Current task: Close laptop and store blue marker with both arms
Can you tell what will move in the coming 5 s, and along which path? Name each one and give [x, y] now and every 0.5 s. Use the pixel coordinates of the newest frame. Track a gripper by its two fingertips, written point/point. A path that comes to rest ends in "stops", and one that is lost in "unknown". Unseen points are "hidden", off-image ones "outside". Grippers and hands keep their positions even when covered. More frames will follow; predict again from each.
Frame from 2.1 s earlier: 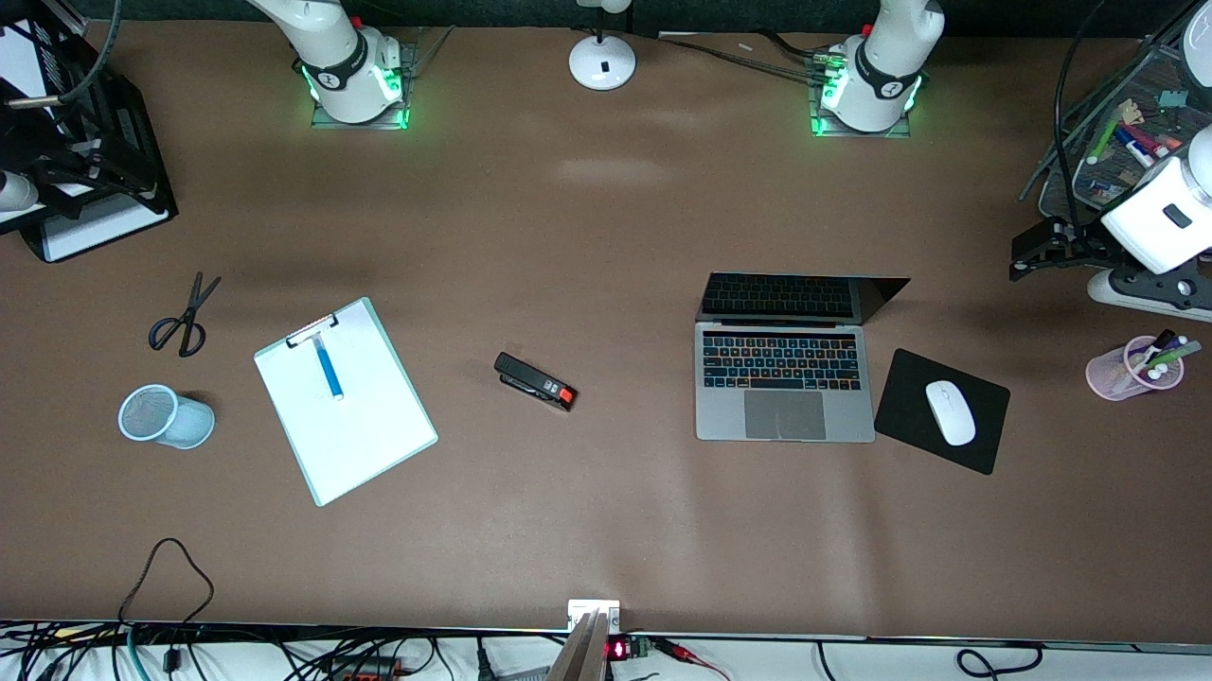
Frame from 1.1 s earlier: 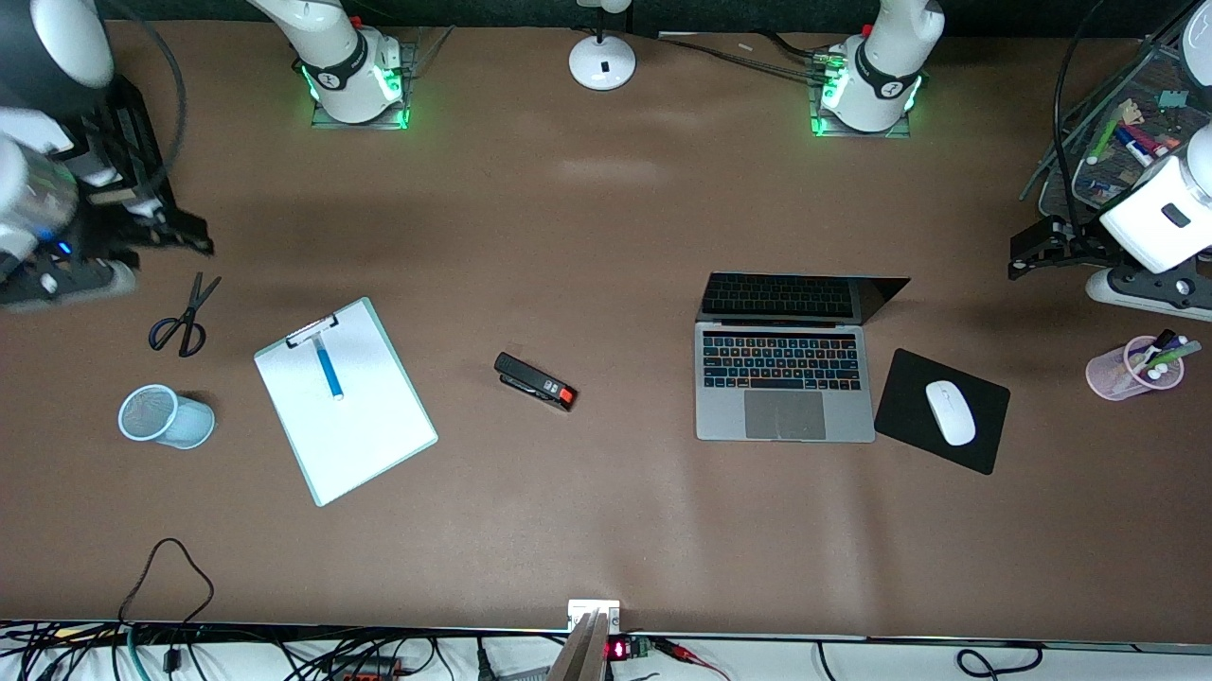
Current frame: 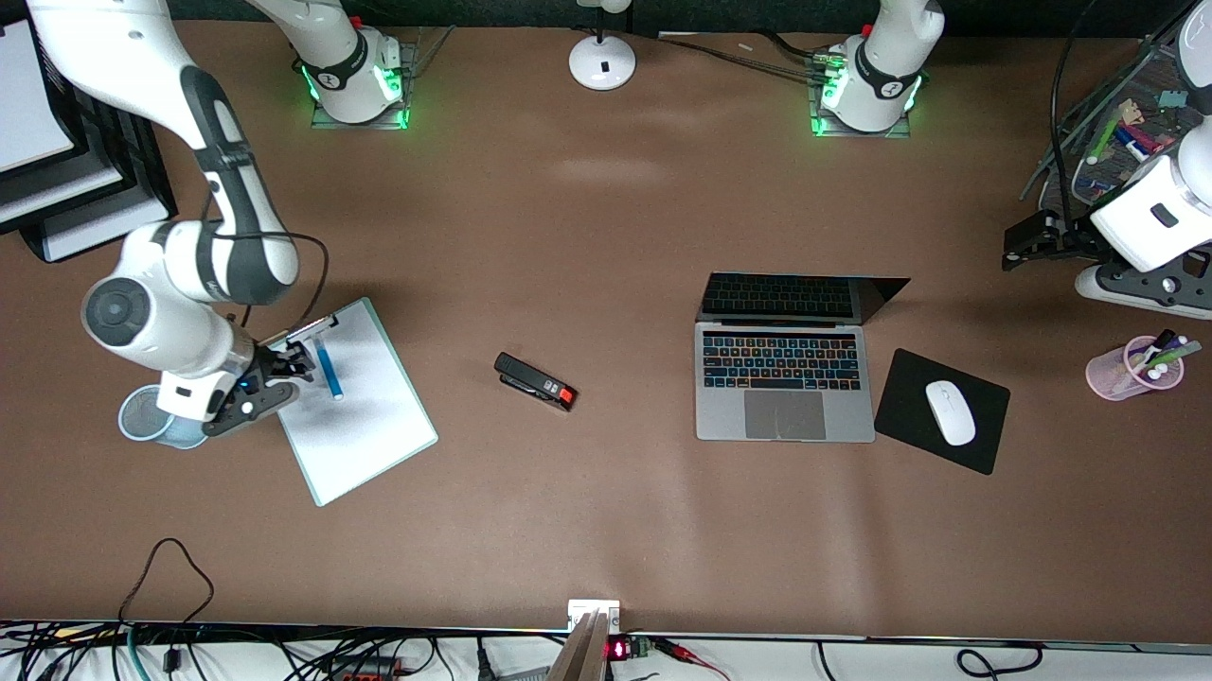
blue marker: [328, 365] [328, 365] [328, 365] [328, 365] [328, 365] [319, 367] [283, 367] [225, 383] [170, 399] [147, 418] [142, 422]
silver laptop: [786, 358] [786, 358] [786, 358] [786, 358] [786, 358] [786, 358] [786, 365] [787, 373] stops
robot's left gripper: [1005, 266]/[1081, 280] [957, 251]/[1025, 268] [914, 240]/[946, 248] [868, 221]/[869, 221] [833, 246]/[834, 246] [814, 270]/[814, 270] [813, 291]/[813, 291] [814, 339]/[814, 339] [810, 389]/[811, 390] [798, 411]/[798, 412] [788, 417]/[788, 417]
robot's right gripper: [264, 393]/[299, 376] [294, 395]/[319, 382] [314, 398]/[335, 387] [319, 398]/[334, 390] [323, 397]/[335, 390] [321, 402]/[330, 397] [289, 404]/[298, 399] [212, 396]/[221, 388] [184, 411]/[191, 400] [146, 426]/[154, 416] [146, 431]/[154, 421]

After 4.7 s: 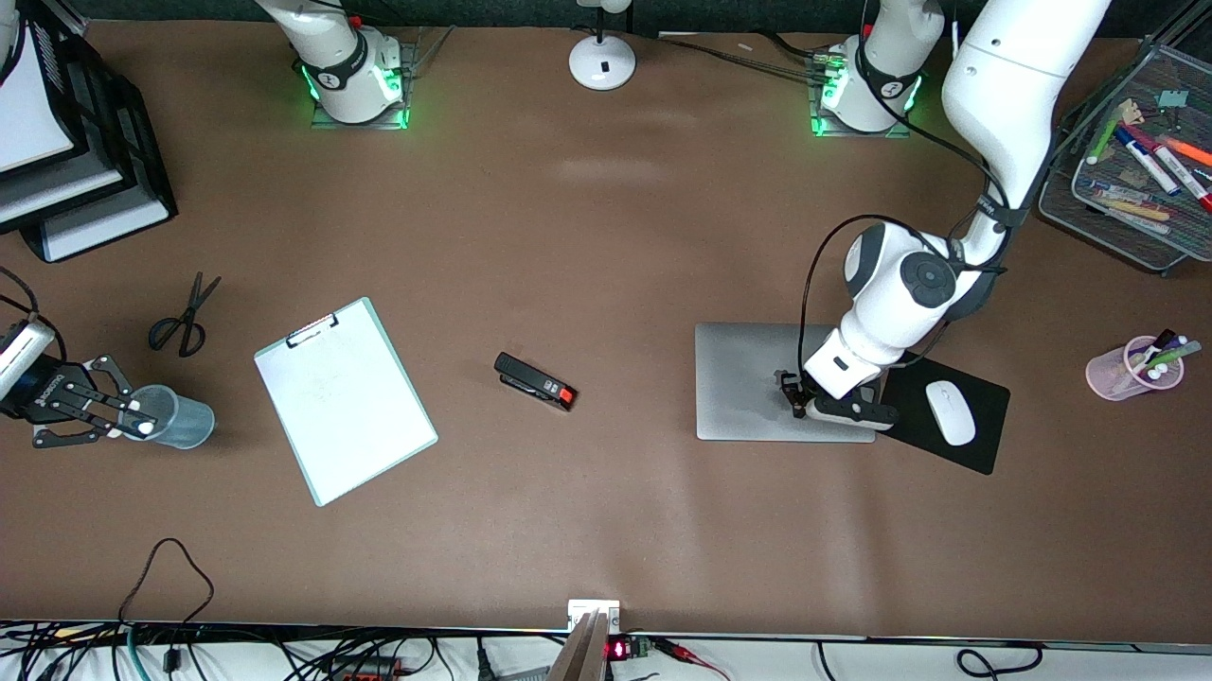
blue marker: [136, 426] [147, 419] [146, 397] [144, 394] [153, 411] [160, 424] stops
robot's left gripper: [793, 415]/[793, 415] [786, 418]/[786, 418] [784, 418]/[784, 418] [785, 420]/[785, 420] [818, 384]/[818, 384] [864, 317]/[866, 317] [890, 272]/[930, 278] [936, 264]/[1006, 272] [1006, 251]/[1084, 253] [980, 250]/[1055, 255] [982, 258]/[1058, 263]
robot's right gripper: [142, 432]/[150, 421] [156, 428]/[162, 417] [153, 403]/[159, 393] [133, 392]/[141, 379] [125, 411]/[152, 357] [150, 423]/[168, 372] [105, 379]/[131, 341] [99, 331]/[155, 305] [70, 257]/[140, 248] [80, 228]/[153, 219] [81, 192]/[155, 188]

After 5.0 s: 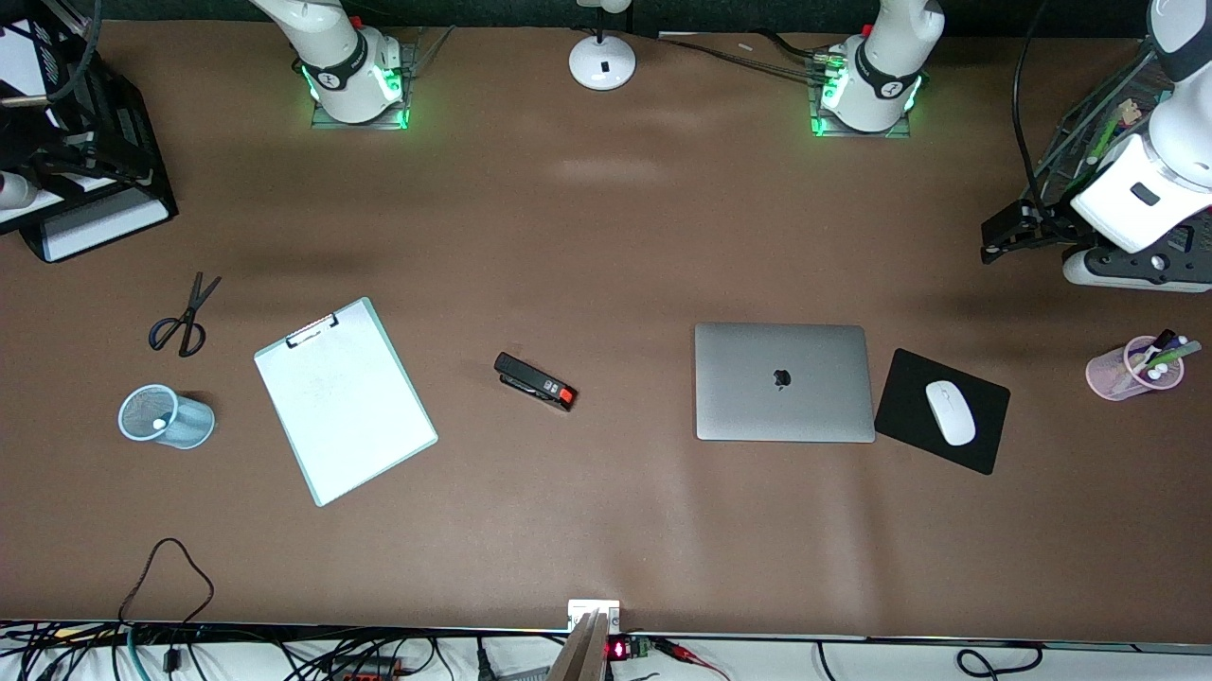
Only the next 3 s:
robot's right gripper: [79, 193]/[153, 188] [69, 173]/[145, 170] [66, 193]/[142, 195] [54, 204]/[131, 208] stops

